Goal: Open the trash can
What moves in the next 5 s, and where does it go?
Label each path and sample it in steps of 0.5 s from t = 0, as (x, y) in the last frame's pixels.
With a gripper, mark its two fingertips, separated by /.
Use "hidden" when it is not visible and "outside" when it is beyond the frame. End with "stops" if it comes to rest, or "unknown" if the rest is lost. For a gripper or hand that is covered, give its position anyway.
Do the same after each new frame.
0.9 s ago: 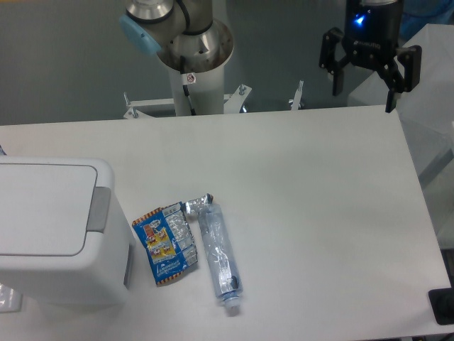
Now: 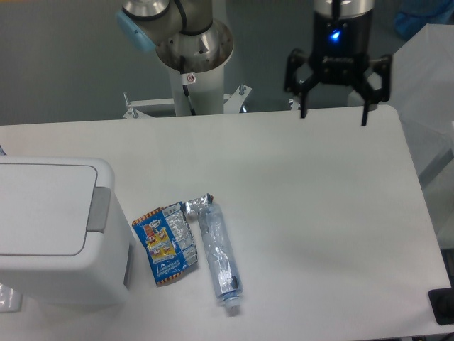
gripper: (362, 122)/(306, 116) (299, 147)/(242, 145) (224, 185)/(167, 186) (205, 200)/(149, 206) (177, 212)/(120, 215) (165, 216)/(108, 218) (165, 216)/(108, 218) (158, 217)/(101, 220) stops

